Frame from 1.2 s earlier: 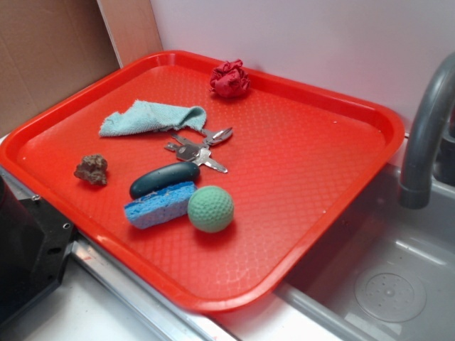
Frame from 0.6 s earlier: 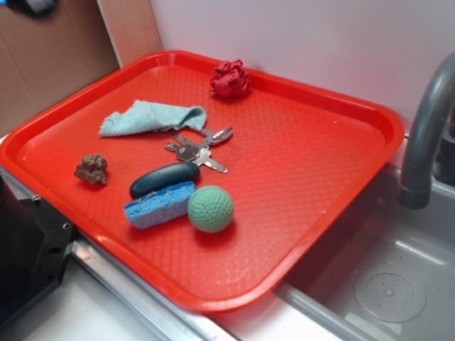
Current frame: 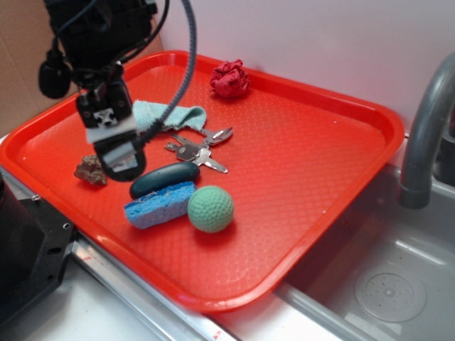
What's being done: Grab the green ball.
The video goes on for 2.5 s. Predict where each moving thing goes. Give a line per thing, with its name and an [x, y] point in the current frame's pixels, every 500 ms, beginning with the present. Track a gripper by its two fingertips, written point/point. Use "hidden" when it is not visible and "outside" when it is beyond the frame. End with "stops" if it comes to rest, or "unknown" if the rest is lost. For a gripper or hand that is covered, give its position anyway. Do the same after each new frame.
green dimpled ball: [210, 209] [212, 208] [220, 203] [211, 184] [134, 105] [72, 42]
blue sponge: [161, 205] [161, 205] [162, 205] [161, 206] [149, 208] [140, 209]
robot's right gripper: [129, 124]/[138, 166] [175, 156]/[171, 207] [224, 208]/[205, 262] [242, 214]/[231, 255] [178, 153]/[176, 178] [57, 24]/[72, 36]

